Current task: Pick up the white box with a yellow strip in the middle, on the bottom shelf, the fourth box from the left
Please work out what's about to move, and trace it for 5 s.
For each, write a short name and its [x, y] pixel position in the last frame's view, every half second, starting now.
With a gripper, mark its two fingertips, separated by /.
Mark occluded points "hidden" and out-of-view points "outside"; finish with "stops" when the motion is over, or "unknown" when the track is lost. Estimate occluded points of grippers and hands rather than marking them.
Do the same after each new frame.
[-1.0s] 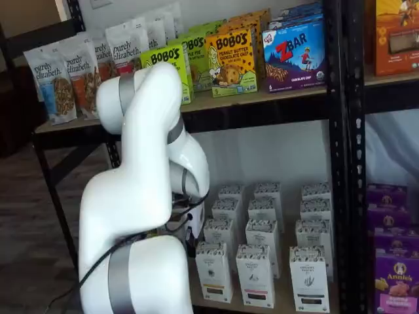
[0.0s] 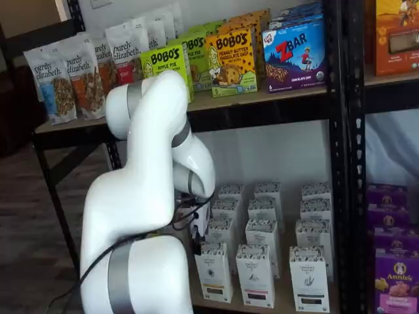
gripper: [198, 247]/[204, 229] [202, 247]/[208, 229] [206, 249]/[212, 230] [209, 254]/[214, 235] [210, 257]/[215, 238] [211, 259]/[216, 240] [212, 257]/[216, 242] stops

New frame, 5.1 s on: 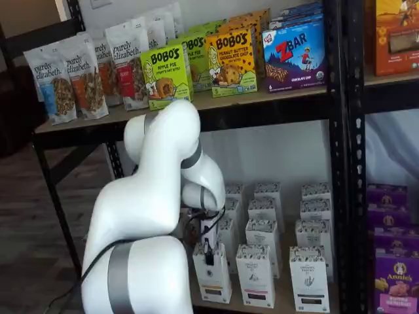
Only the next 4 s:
white box with yellow strip: [212, 273] [209, 279] [205, 287] [202, 291] [199, 295] [197, 291] [194, 284] [190, 277] [184, 270]
gripper: [210, 256]/[213, 245] [207, 259]/[210, 248] [202, 269]/[205, 257] [198, 275]/[202, 263] [195, 275]/[199, 263] [192, 271]/[197, 259] [188, 264]/[192, 251] [184, 256]/[189, 244] [178, 248]/[183, 236]

